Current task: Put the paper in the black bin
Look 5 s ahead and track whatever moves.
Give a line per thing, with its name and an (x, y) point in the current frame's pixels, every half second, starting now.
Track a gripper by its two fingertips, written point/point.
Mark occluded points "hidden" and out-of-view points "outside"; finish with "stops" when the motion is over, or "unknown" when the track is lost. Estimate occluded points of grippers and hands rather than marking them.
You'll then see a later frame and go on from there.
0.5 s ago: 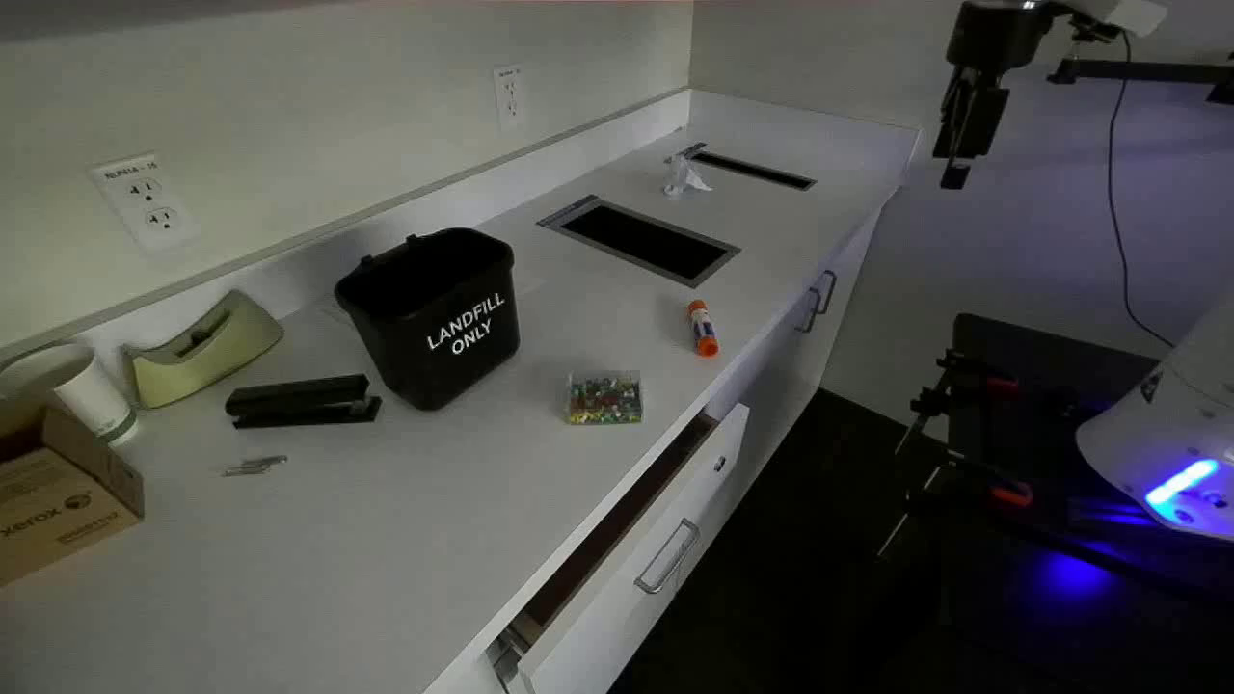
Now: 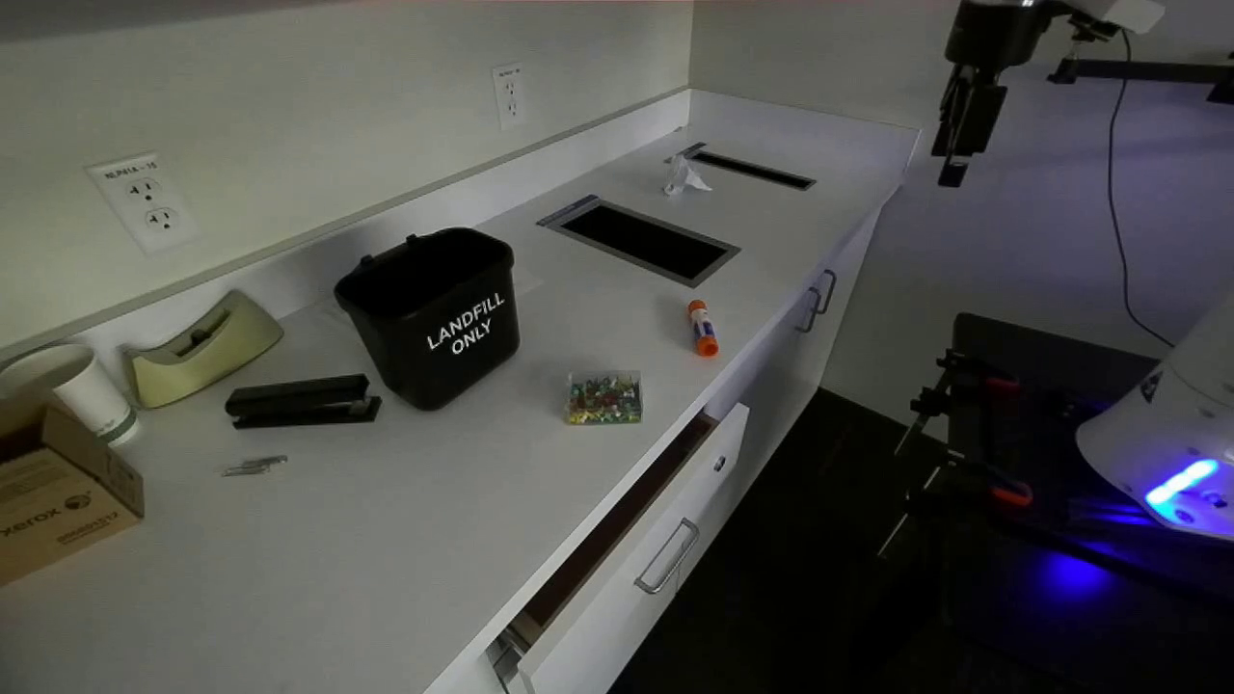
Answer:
gripper: (938, 156)/(946, 184) (860, 113)/(843, 133) (811, 103)/(785, 121) (810, 99)/(783, 116) (765, 114)/(731, 130) (730, 137)/(697, 154) (708, 151)/(677, 166) (701, 156)/(670, 170) (689, 173)/(673, 181) (681, 172)/(677, 174) (692, 160)/(690, 161)

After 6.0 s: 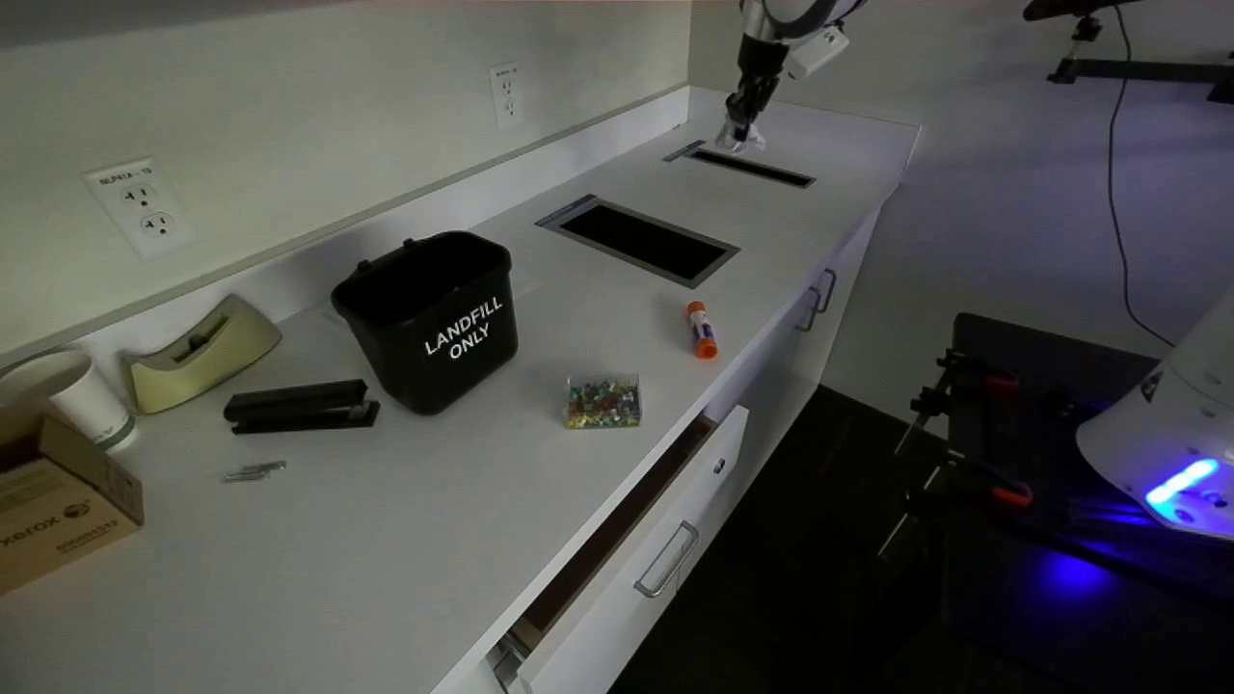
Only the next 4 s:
crumpled white paper: (738, 135) (743, 138) (726, 134) (714, 119) (657, 141) (540, 162) (461, 203) (435, 240) (434, 285)
gripper: (743, 136)/(741, 138) (751, 139)/(749, 140) (737, 135)/(737, 136) (725, 122)/(726, 124) (668, 150)/(670, 152) (555, 168)/(556, 171) (471, 210)/(470, 213) (442, 232)/(441, 235) (432, 219)/(427, 245)

